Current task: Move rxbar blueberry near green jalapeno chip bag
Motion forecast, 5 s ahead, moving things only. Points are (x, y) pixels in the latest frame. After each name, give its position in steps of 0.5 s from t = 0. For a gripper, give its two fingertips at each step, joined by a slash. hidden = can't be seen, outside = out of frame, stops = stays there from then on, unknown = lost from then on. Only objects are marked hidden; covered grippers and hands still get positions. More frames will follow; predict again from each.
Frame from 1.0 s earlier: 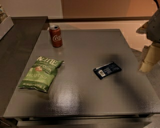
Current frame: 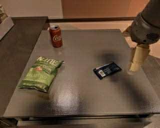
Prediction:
dark blue RXBAR blueberry bar: (107, 71) (107, 71) (107, 71) (107, 71) (107, 71) (107, 71) (107, 71) (109, 72) (108, 71) (102, 67) (92, 66)
robot gripper: (130, 73)/(122, 34) (126, 75)/(114, 38) (122, 77)/(106, 42) (121, 80)/(105, 47) (120, 83)/(103, 51) (118, 85)/(101, 56) (115, 84)/(102, 61) (111, 79)/(104, 65) (107, 73)/(104, 67) (99, 69)/(97, 64) (88, 67)/(87, 63)

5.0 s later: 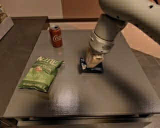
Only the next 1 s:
dark blue RXBAR blueberry bar: (92, 66) (82, 68) (72, 69)
robot gripper: (88, 67)/(87, 63) (78, 69)/(77, 64) (68, 71)/(67, 66)

